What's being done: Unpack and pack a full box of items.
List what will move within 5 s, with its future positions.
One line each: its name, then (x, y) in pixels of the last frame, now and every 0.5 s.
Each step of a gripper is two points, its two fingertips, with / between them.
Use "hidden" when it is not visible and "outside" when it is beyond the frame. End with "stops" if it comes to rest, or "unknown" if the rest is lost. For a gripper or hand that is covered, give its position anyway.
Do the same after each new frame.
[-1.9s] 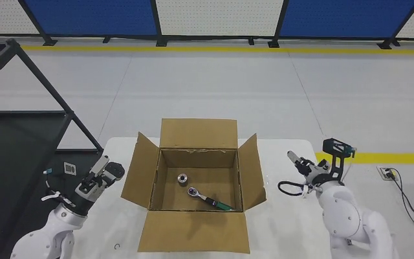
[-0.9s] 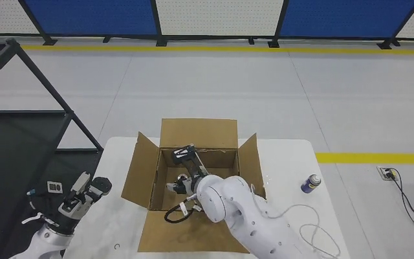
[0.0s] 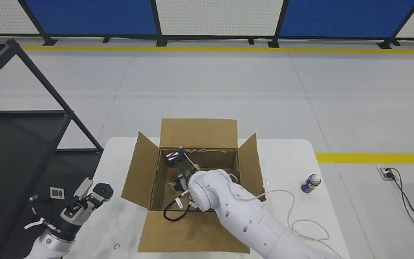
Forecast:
silver metal socket: (182, 179) hidden hidden (182, 177) (181, 168) (182, 166) (184, 166) (205, 146) (283, 148) (300, 182) (292, 195)
robot's left gripper: (108, 186)/(88, 180) (105, 187)/(84, 181) (104, 186)/(84, 179) (104, 186)/(84, 178) (111, 182)/(92, 174) (123, 174)/(108, 165) (127, 173)/(112, 164) (130, 172)/(116, 162) (136, 168)/(123, 157) (133, 164)/(121, 152) (133, 165)/(122, 154)
robot's right gripper: (169, 185)/(199, 168) (174, 185)/(199, 171) (180, 181)/(192, 175) (180, 181)/(190, 176) (178, 170)/(185, 167) (177, 161)/(183, 158) (181, 167)/(188, 163) (202, 147)/(211, 144) (275, 148)/(284, 149) (299, 183)/(307, 187) (287, 197)/(295, 200)

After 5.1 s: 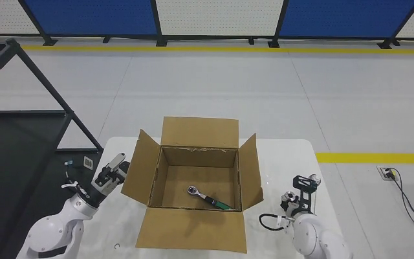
robot's left gripper: (133, 166)/(122, 154) (133, 168)/(121, 157) (132, 168)/(120, 157) (128, 169)/(116, 157) (137, 161)/(128, 150) (149, 121)/(145, 110) (155, 120)/(153, 108) (120, 131)/(105, 121) (109, 158)/(87, 154) (110, 161)/(88, 157) (105, 163)/(80, 159)
robot's right gripper: (286, 197)/(293, 200) (280, 197)/(291, 201) (270, 185)/(306, 196) (267, 170)/(308, 180) (264, 149)/(298, 157) (261, 130)/(289, 133) (261, 130)/(288, 133) (204, 148)/(240, 134) (191, 157)/(229, 149) (192, 167)/(228, 156) (199, 188)/(229, 166)

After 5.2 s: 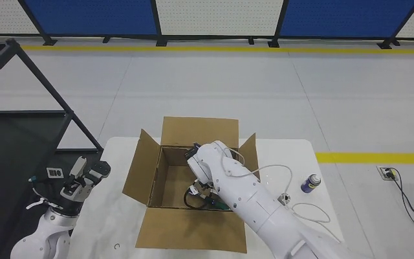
green-handled ratchet wrench: (209, 199) (209, 199) (209, 199) (209, 199) (209, 199) (209, 199) (209, 199) hidden hidden hidden (207, 190)
robot's left gripper: (106, 163)/(81, 158) (105, 162)/(79, 156) (104, 160)/(78, 155) (106, 160)/(81, 153) (106, 161)/(81, 155) (105, 162)/(80, 156) (104, 163)/(78, 157) (106, 164)/(80, 159) (110, 165)/(87, 162) (117, 170)/(96, 169) (116, 176)/(96, 175)
robot's right gripper: (201, 189)/(231, 167) (204, 195)/(230, 171) (202, 207)/(225, 179) (197, 213)/(220, 185) (201, 210)/(220, 187) (206, 208)/(217, 194) (210, 203)/(213, 199) (207, 194)/(209, 191) (201, 186)/(204, 183) (214, 191)/(217, 188) (210, 195)/(213, 192)

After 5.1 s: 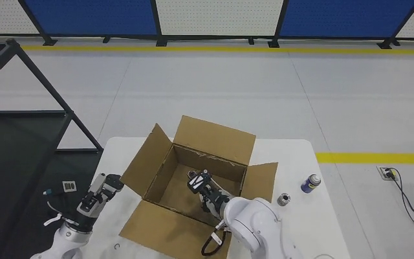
open cardboard box: (196, 190) (195, 191) (195, 193) (194, 194) (195, 196) (196, 198) (198, 201) stops
green-handled ratchet wrench: (207, 190) (205, 201) (203, 212) (203, 219) (205, 222) (208, 225) (211, 227) stops
robot's left gripper: (119, 177)/(101, 176) (126, 179)/(112, 179) (121, 182)/(122, 186) (128, 180)/(135, 184) (130, 187)/(130, 188) (124, 193)/(124, 193) (123, 201)/(124, 201) (100, 196)/(97, 201) (80, 179)/(56, 182) (69, 173)/(36, 171) (58, 167)/(17, 160)
robot's right gripper: (202, 194)/(205, 191) (200, 183)/(200, 183) (200, 183)/(201, 183) (201, 184)/(201, 184) (203, 182)/(204, 182) (203, 176)/(204, 175) (202, 172)/(202, 172) (193, 185)/(211, 166) (193, 197)/(217, 162) (192, 202)/(214, 167) (199, 218)/(219, 185)

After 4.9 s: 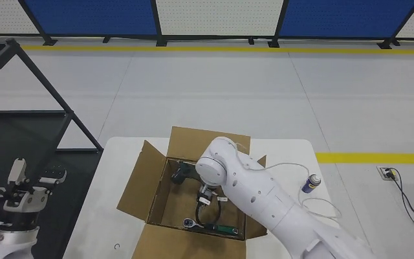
green-handled ratchet wrench: (210, 227) (210, 227) (210, 227) (210, 227) (210, 227) (213, 220) (215, 214) (215, 215) (215, 214) (215, 211) (211, 207)
robot's right gripper: (197, 213)/(217, 180) (201, 219)/(220, 187) (209, 226)/(222, 191) (208, 232)/(218, 196) (208, 234)/(219, 199) (211, 225)/(216, 208) (210, 220)/(216, 204) (208, 221)/(212, 207) (211, 216)/(212, 215) (211, 211)/(212, 210) (205, 203)/(205, 202)

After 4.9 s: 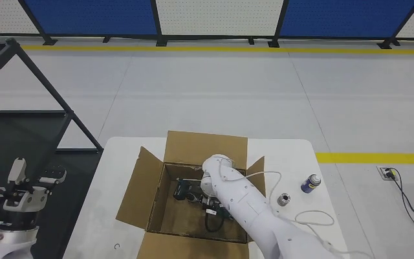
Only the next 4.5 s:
green-handled ratchet wrench: (211, 207) (212, 204) (213, 205) (212, 205) (206, 198) (201, 192) (226, 185) (238, 181) (312, 187) (322, 210)
robot's right gripper: (206, 205)/(207, 204) (201, 200)/(201, 199) (201, 208)/(201, 207) (209, 205)/(210, 204) (206, 203)/(206, 202) (199, 191)/(200, 190) (224, 181)/(225, 179) (234, 176)/(236, 174) (309, 182)/(311, 181) (317, 208)/(318, 208)

